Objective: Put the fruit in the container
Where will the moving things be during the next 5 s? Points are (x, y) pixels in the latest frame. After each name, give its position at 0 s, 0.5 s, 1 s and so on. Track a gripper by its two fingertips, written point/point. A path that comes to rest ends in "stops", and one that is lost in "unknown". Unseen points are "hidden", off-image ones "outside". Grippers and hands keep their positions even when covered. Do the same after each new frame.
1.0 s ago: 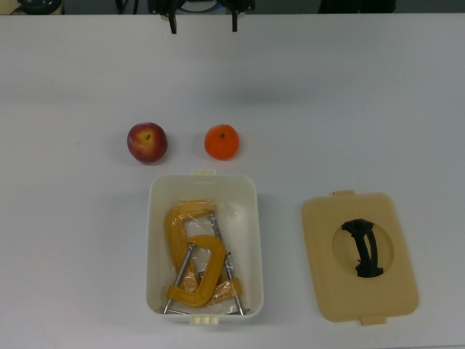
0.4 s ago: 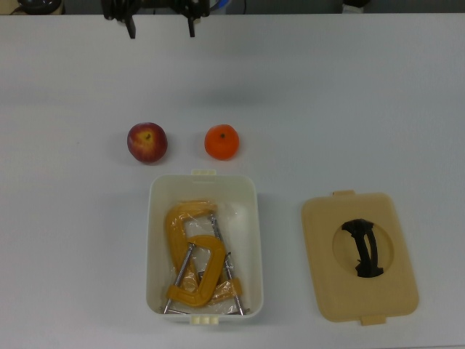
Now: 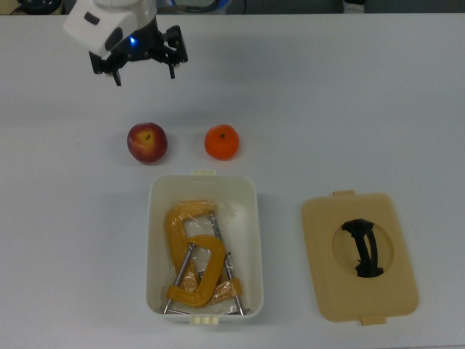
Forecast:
red apple: (147, 142) (147, 142) (147, 143) (135, 135) (129, 139) (155, 175) (175, 209) (179, 220) stops
gripper: (121, 82)/(170, 76) (127, 126)/(170, 120) (127, 143)/(166, 138) (113, 135)/(155, 131) (99, 128)/(147, 130) (136, 181)/(185, 185) (152, 181)/(205, 188) (195, 129)/(244, 128) (201, 119)/(244, 113) (205, 139)/(244, 133) (204, 142)/(237, 138)

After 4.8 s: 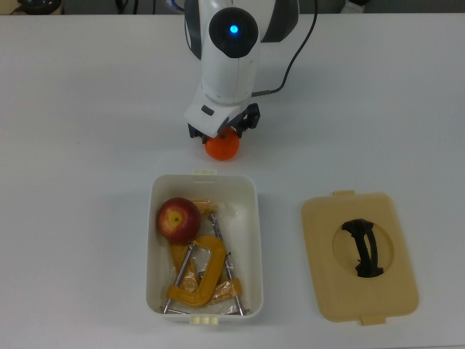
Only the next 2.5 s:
orange: (222, 142) (215, 141) (209, 164) (210, 207) (235, 219) (235, 219)
gripper: (207, 141)/(238, 136) (196, 138)/(233, 134) (188, 158)/(229, 155) (181, 188)/(228, 190) (174, 165)/(225, 172) (178, 81)/(229, 87)

